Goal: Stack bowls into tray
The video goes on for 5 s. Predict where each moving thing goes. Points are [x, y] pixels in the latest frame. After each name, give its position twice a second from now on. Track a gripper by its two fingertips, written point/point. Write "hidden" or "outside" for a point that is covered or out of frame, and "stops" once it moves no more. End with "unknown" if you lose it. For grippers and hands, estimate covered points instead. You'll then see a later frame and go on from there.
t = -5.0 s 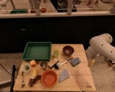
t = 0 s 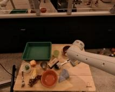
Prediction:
robot gripper: [68, 57]/[76, 64] [66, 53]/[77, 61] [66, 49]/[78, 56] [67, 47]/[79, 54] [68, 46]/[79, 52] [68, 47]/[80, 53] [69, 48]/[80, 54] [69, 49]/[80, 54] [70, 50]/[81, 55] [70, 50]/[81, 55] [71, 51]/[82, 56]

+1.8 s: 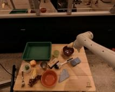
dark maroon bowl: [68, 51] [68, 51] [68, 51] [68, 51] [68, 51] [68, 51] [68, 51] [69, 51] [69, 51] [70, 52] [71, 52]
robot gripper: [68, 46]/[79, 52] [68, 47]/[79, 53] [69, 48]/[80, 53] [69, 48]/[80, 54] [70, 49]/[81, 54] [70, 50]/[81, 55] [70, 51]/[82, 55] [71, 51]/[82, 56] [72, 52]/[82, 56] [73, 52]/[82, 56] [74, 53]/[82, 56]

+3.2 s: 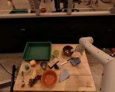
dark maroon bowl: [68, 51] [69, 51] [70, 52] [70, 52] [71, 52] [72, 53] [72, 53] [73, 53] [74, 54] [75, 54] [75, 55]
robot gripper: [71, 51]/[82, 56] [72, 51]/[82, 56] [73, 52]/[82, 56] [73, 52]/[82, 56] [74, 53]/[82, 56] [75, 53]/[81, 56] [76, 54]/[81, 56] [77, 54]/[81, 57] [78, 54]/[81, 57] [79, 55]/[81, 57] [80, 55]/[81, 57]

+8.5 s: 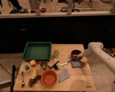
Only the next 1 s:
robot gripper: [78, 55]/[85, 61] [79, 56]/[84, 60] [80, 56]/[82, 59]

